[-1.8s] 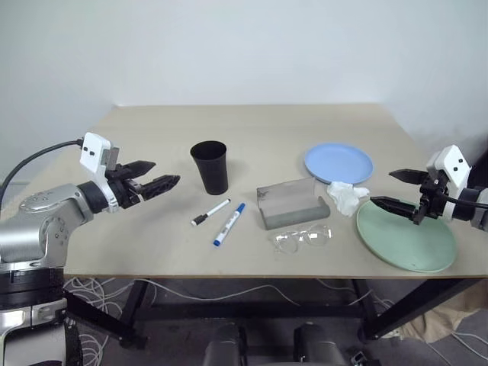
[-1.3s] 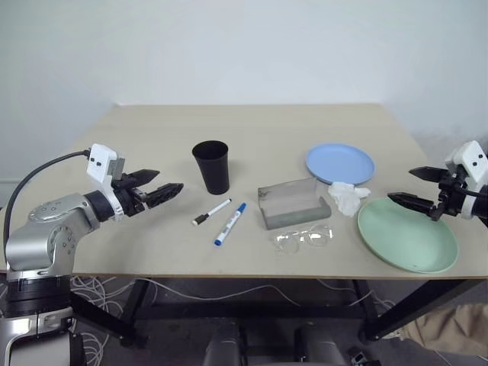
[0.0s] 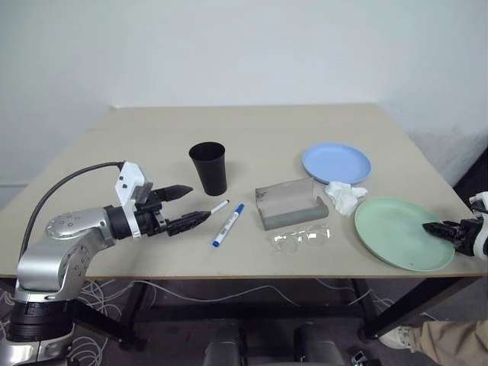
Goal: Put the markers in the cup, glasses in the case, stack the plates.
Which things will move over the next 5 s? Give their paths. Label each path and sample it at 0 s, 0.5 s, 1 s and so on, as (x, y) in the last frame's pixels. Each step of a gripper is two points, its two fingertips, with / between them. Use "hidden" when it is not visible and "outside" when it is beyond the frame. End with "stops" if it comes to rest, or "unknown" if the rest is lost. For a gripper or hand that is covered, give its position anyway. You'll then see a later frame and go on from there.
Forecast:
green plate: (405, 234) (397, 213) (366, 170) (341, 152) (332, 162) stops
crumpled white tissue: (345, 197) (345, 197) (345, 197) (344, 197) (341, 197) (341, 197) (340, 196) (337, 192) (329, 165) (321, 158) (321, 165)
left gripper: (193, 188)/(211, 213) (193, 188)/(212, 212) (194, 186)/(214, 208) (194, 185)/(215, 206) (194, 185)/(215, 206) (195, 185)/(216, 205) (195, 185)/(216, 205) (194, 185)/(216, 206) (195, 184)/(217, 205) (197, 184)/(219, 205) (218, 188)/(237, 211)
right gripper: (429, 226)/(422, 225) (428, 207)/(422, 205) (397, 165)/(394, 168) (371, 145)/(369, 150) (365, 153)/(353, 157) (364, 167)/(340, 175) (349, 184)/(330, 199) (342, 188)/(332, 198) (332, 168)/(328, 172) (334, 147)/(323, 155) (347, 146)/(332, 163)

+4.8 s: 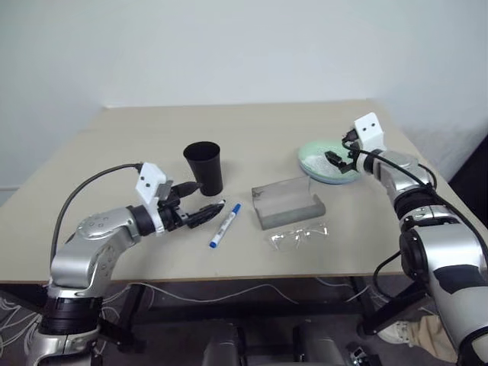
green plate: (332, 160) (334, 160) (335, 161) (337, 161) (341, 162) stops
crumpled white tissue: (320, 165) (321, 165) (322, 166) (323, 166) (328, 167) stops
clear eyeglasses: (297, 238) (298, 238) (299, 238) (300, 238) (303, 237) (306, 232) (308, 210) (300, 188) (299, 201) (298, 211) (298, 211)
gray glasses case: (287, 204) (288, 204) (289, 204) (291, 204) (295, 204) stops
left gripper: (203, 184)/(224, 204) (240, 194)/(257, 220) (278, 205)/(289, 236) (302, 214)/(309, 244) (304, 225)/(308, 236) (305, 224)/(307, 228) (306, 202)/(309, 206) (296, 182)/(298, 186) (300, 174)/(304, 189) (296, 163)/(304, 188) (270, 153)/(281, 174)
right gripper: (342, 140)/(325, 153) (355, 154)/(342, 178) (368, 169)/(359, 203) (375, 179)/(370, 217) (377, 179)/(369, 216) (376, 175)/(368, 213) (374, 171)/(366, 209) stops

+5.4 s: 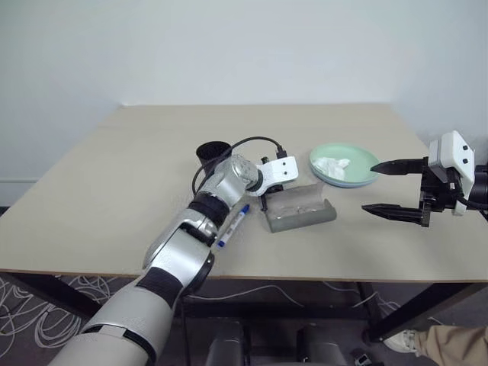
gray glasses case: (298, 208) (301, 214) (302, 219) (303, 222) stops
blue-capped marker: (234, 225) (234, 225) (234, 225) (234, 225) (237, 226) (242, 223) (234, 181) (213, 94) (215, 123) (217, 152) (219, 164)
left gripper: (274, 169)/(284, 190) (262, 180)/(276, 200) (246, 186)/(266, 205) (233, 194)/(258, 212) (239, 211)/(256, 222) (248, 213)/(254, 217) (238, 171)/(244, 174) (211, 81)/(218, 82) (211, 95)/(227, 100) (211, 109)/(236, 119) (218, 133)/(243, 147)
right gripper: (370, 169)/(361, 207) (364, 168)/(356, 205) (357, 167)/(350, 204) (348, 166)/(344, 203) (348, 167)/(342, 204) (348, 169)/(342, 206) (349, 169)/(343, 205) (353, 165)/(346, 202) stops

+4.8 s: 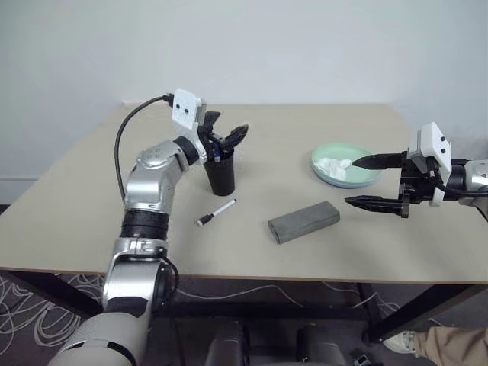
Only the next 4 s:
black-capped marker: (217, 212) (217, 212) (217, 212) (217, 213) (230, 202) (236, 142) (221, 101) hidden hidden
left gripper: (220, 113)/(248, 126) (214, 162)/(237, 178) (212, 194)/(231, 211) (220, 202)/(231, 213) (237, 195)/(241, 199) (239, 133)/(244, 137) (219, 98)/(227, 101) (214, 115)/(227, 120) (208, 127)/(230, 136)

